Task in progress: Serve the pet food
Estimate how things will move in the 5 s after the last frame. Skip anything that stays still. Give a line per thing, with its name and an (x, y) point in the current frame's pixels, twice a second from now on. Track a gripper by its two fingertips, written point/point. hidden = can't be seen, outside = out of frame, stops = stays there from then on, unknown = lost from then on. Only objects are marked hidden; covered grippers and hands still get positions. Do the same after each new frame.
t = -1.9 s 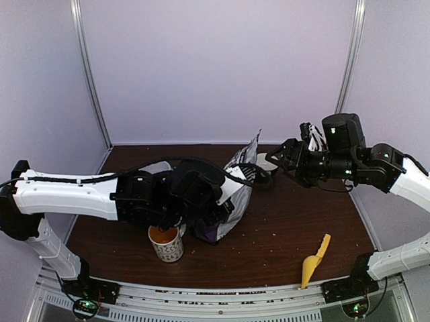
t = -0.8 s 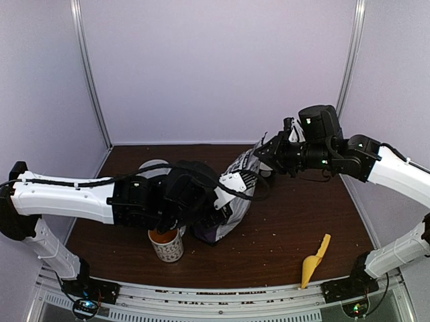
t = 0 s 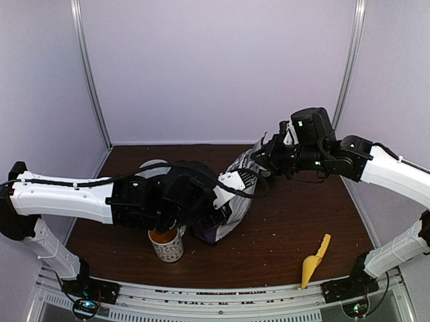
robot's left gripper: (230, 194)/(230, 194) (230, 194)/(230, 195) (230, 191)/(233, 196) (206, 119)/(226, 126) (239, 156)/(258, 160) (239, 159)/(254, 162) (240, 162)/(255, 164) (244, 163)/(254, 165) (245, 162)/(253, 164) stops

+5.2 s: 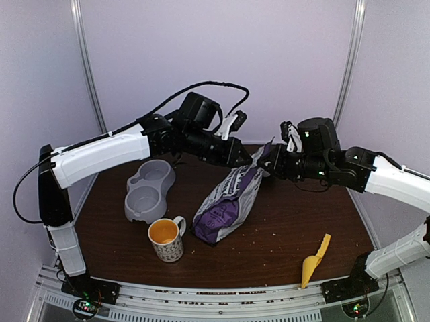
robot's left gripper: (248, 162)/(251, 162) (251, 162)/(254, 162) (251, 165)/(257, 165) (256, 165)/(256, 165) (256, 166)/(257, 166) (253, 162)/(253, 162) (252, 159)/(258, 159) (258, 168)/(267, 169) (256, 167)/(266, 166) (252, 165)/(262, 163) (257, 165)/(260, 165)
robot's right gripper: (260, 162)/(260, 162) (261, 159)/(262, 160) (264, 154)/(268, 158) (261, 157)/(264, 159) (260, 161)/(260, 161) (266, 171)/(266, 171) (272, 171)/(272, 171) (265, 162)/(265, 162) (264, 164)/(264, 164) stops

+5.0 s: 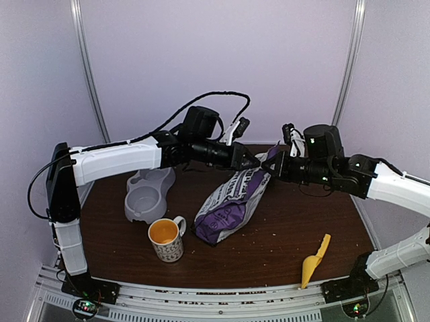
robot's left gripper: (257, 165)/(259, 165) (256, 166)/(257, 166) (252, 167)/(252, 167) (251, 165)/(251, 165) (244, 152)/(244, 152) (248, 157)/(248, 157) (252, 163)/(253, 163) (253, 164)/(253, 164) (253, 164)/(253, 165) (255, 158)/(262, 162) (257, 165)/(257, 166)
robot's right gripper: (263, 165)/(263, 165) (258, 164)/(260, 166) (254, 164)/(254, 164) (256, 165)/(256, 165) (276, 182)/(276, 182) (278, 162)/(290, 171) (265, 159)/(270, 165) (260, 159)/(264, 164) (260, 161)/(260, 161) (261, 163)/(261, 163) (263, 164)/(263, 164)

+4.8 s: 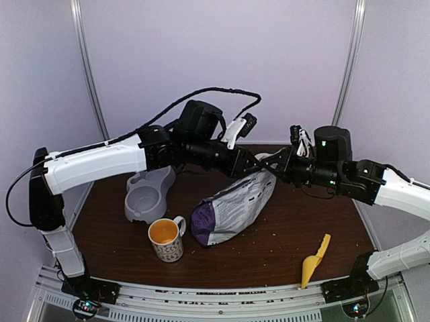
purple and white pet food bag: (236, 202) (236, 205) (234, 207) (233, 206) (233, 199) (234, 204) (235, 208) (235, 210) (235, 211) (234, 215) (234, 215)
robot's left gripper: (254, 164)/(261, 168) (256, 167)/(257, 167) (253, 172)/(253, 172) (249, 170)/(250, 170) (243, 160)/(243, 160) (254, 170)/(254, 170) (256, 175)/(257, 175) (257, 176)/(257, 176) (257, 185)/(257, 186) (251, 194)/(251, 194) (249, 192)/(249, 193)
robot's right gripper: (262, 163)/(262, 163) (263, 166)/(263, 166) (263, 174)/(263, 174) (267, 177)/(267, 177) (281, 184)/(289, 188) (270, 174)/(274, 182) (263, 172)/(268, 179) (262, 175)/(263, 175) (264, 186)/(264, 186) (262, 199)/(262, 199) (263, 199)/(263, 199)

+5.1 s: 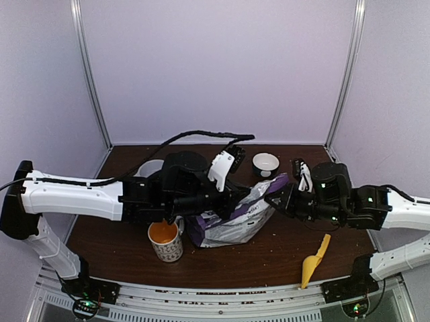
robot's left gripper: (248, 190)/(249, 190) (247, 183)/(247, 183) (257, 197)/(257, 197) (258, 202)/(259, 202) (257, 200)/(258, 200) (255, 198)/(255, 199) (253, 196)/(254, 197) (256, 206)/(256, 207) (249, 200)/(250, 201) (240, 199)/(247, 207) (241, 198)/(242, 200)
robot's right gripper: (267, 200)/(267, 200) (283, 209)/(293, 215) (272, 207)/(277, 217) (260, 206)/(265, 216) (256, 204)/(260, 211) (252, 203)/(254, 206) (251, 201)/(251, 201) (273, 231)/(273, 231) (282, 210)/(291, 217) (284, 200)/(295, 208) (278, 201)/(290, 207)

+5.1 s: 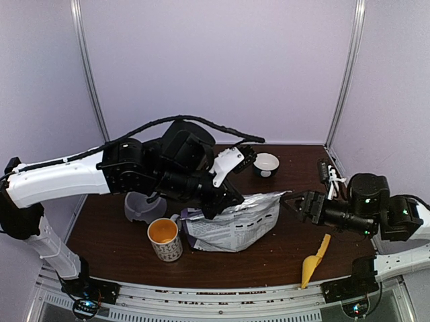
purple and white pet food bag: (232, 222) (232, 226) (232, 230) (232, 232) (231, 232) (230, 232) (231, 231) (232, 231) (233, 228) (241, 224) (251, 222)
robot's left gripper: (241, 199)/(241, 200) (245, 215)/(246, 215) (245, 218)/(245, 219) (243, 219)/(243, 219) (242, 219)/(242, 219) (240, 216)/(241, 218) (194, 181)/(208, 197) (171, 210)/(187, 222) (183, 217)/(184, 217) (200, 188)/(201, 188) (177, 163)/(195, 165)
robot's right gripper: (281, 199)/(295, 203) (266, 203)/(278, 191) (262, 216)/(268, 205) (260, 213)/(264, 205) (255, 215)/(260, 206) (254, 214)/(254, 213) (261, 211)/(261, 211) (260, 207)/(260, 207) (258, 208)/(258, 208) (252, 219)/(252, 219) (249, 209)/(249, 209)

